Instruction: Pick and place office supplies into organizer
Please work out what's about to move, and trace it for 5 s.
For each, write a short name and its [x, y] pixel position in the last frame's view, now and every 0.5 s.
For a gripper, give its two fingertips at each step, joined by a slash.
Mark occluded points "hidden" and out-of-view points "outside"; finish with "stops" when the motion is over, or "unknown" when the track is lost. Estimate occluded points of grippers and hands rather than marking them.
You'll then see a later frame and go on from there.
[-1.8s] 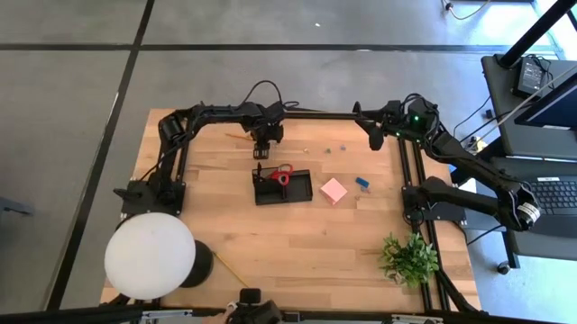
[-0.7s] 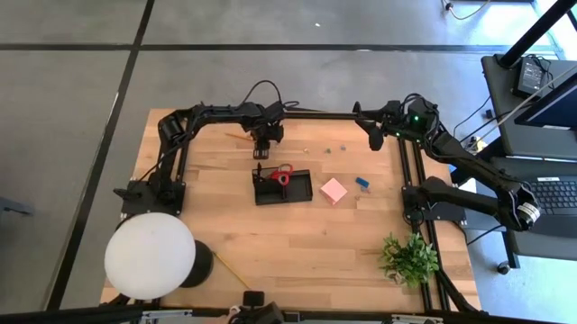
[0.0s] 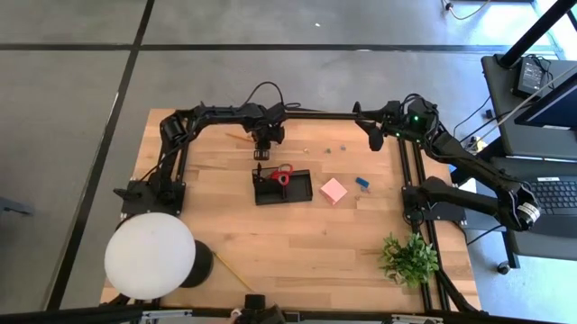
orange pencil: [247, 139] [248, 138] [249, 138] [253, 137] [270, 133] [274, 149] [275, 170] [275, 183] stops
robot's left gripper: [266, 148]/[266, 151] [265, 149]/[265, 149] [266, 144]/[266, 144] [272, 124]/[272, 125] [268, 112]/[267, 112] [264, 142]/[264, 142] [265, 143]/[265, 143] [266, 151]/[266, 155] [267, 154]/[267, 159] [276, 156]/[277, 161] [277, 153]/[278, 159]

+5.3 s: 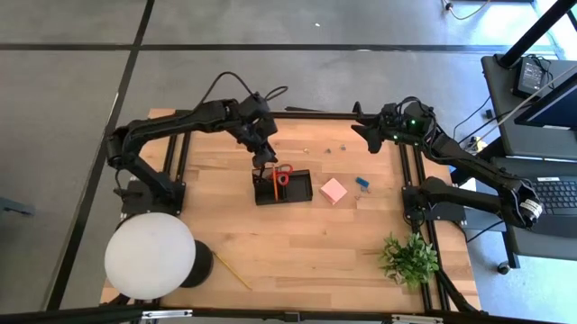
orange pencil: [275, 183] [275, 183] [275, 183] [275, 183] [275, 183] [275, 177] [275, 171] [266, 165] [261, 166] [266, 168] [272, 169]
robot's left gripper: [274, 156]/[276, 162] [273, 160]/[275, 166] [273, 167]/[275, 173] [274, 167]/[275, 171] [274, 168]/[275, 169] [274, 168]/[274, 169] [270, 161]/[270, 162] [255, 146]/[255, 147] [255, 151]/[255, 152] [261, 158]/[261, 159] [261, 155]/[263, 160]

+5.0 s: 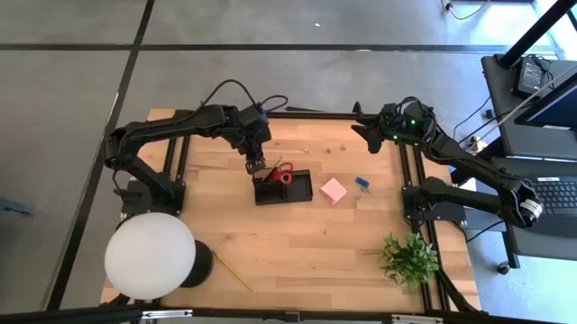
yellow pencil: [233, 271] [233, 271] [233, 271] [233, 271] [233, 271] hidden hidden hidden hidden hidden [272, 183]
robot's left gripper: [261, 155]/[263, 160] [250, 160]/[249, 167] [248, 195]/[243, 202] [248, 226]/[242, 231] [252, 251]/[247, 256] [239, 266]/[234, 271] [236, 266]/[232, 272] [238, 263]/[236, 266] [242, 259]/[242, 259] [256, 244]/[256, 244] [291, 206]/[291, 207]
robot's right gripper: [351, 126]/[356, 120] [351, 126]/[356, 120] [351, 126]/[356, 120] [352, 132]/[357, 126] [353, 140]/[359, 134] stops

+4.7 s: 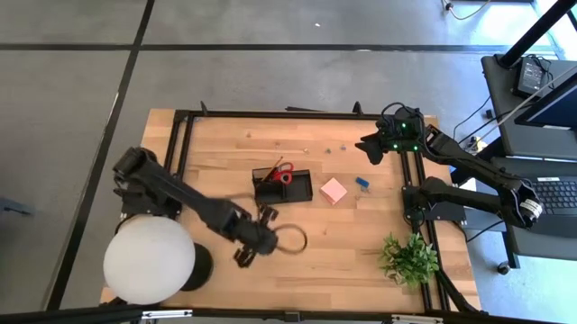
yellow pencil: hidden [272, 183] [267, 168] [261, 153] [256, 139] [255, 138] [254, 137] [254, 129] [255, 128] stops
robot's left gripper: [272, 236]/[272, 236] [292, 187]/[292, 187] [290, 164]/[290, 165] [280, 150]/[280, 150] [257, 139]/[257, 139] [256, 139]/[255, 139] [255, 138]/[255, 139] [256, 129]/[256, 130] [257, 128]/[257, 129] stops
robot's right gripper: [355, 145]/[360, 139] [353, 142]/[358, 137] [344, 139]/[344, 134] [329, 148]/[327, 142] [307, 142]/[303, 139] [287, 142]/[283, 138] [285, 146]/[281, 141] stops

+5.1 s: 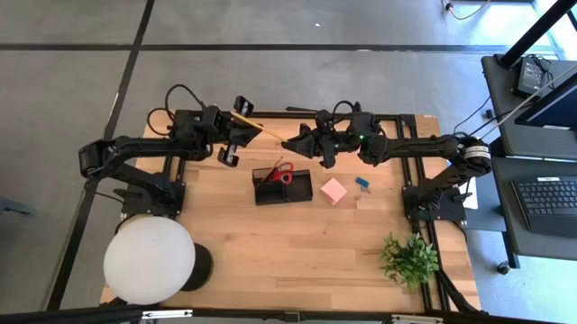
yellow pencil: [260, 127] [260, 127] [258, 133] [255, 142] [284, 150] [288, 161] [282, 165] [279, 167] [278, 170] [278, 172] [280, 174]
robot's left gripper: [262, 127]/[262, 128] [263, 126]/[262, 130] [264, 131]/[259, 140] [255, 154]/[246, 160] [259, 162]/[252, 164] [268, 140]/[266, 141] [268, 131]/[267, 133] stops
robot's right gripper: [284, 146]/[283, 145] [284, 146]/[283, 145] [284, 146]/[283, 146] [287, 153]/[286, 152] [314, 153]/[314, 152] [315, 164]/[315, 163] [304, 163]/[304, 162] [302, 167]/[303, 165] [300, 169]/[301, 167] stops

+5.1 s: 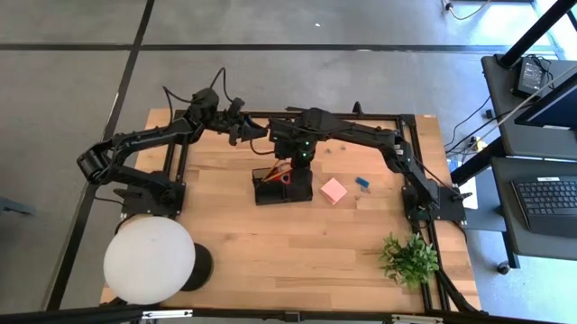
robot's right gripper: [298, 170]/[298, 168] [292, 169]/[292, 167] [287, 169]/[287, 166] [286, 171]/[287, 164] [301, 161]/[302, 154] [333, 141]/[337, 133] [359, 159]/[363, 153] [366, 182]/[372, 174] [357, 181]/[364, 171] [359, 188]/[364, 180] [359, 184]/[361, 180]

